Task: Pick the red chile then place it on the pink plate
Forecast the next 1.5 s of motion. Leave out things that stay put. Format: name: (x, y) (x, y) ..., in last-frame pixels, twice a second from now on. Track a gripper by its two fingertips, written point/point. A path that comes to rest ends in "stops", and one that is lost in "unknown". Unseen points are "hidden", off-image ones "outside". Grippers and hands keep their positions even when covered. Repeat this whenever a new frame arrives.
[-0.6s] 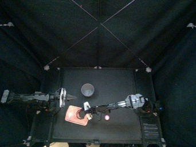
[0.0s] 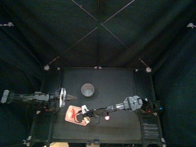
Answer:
right gripper: (79, 112)/(81, 118) (85, 108)/(86, 114) (101, 98)/(101, 103) (119, 91)/(119, 96)

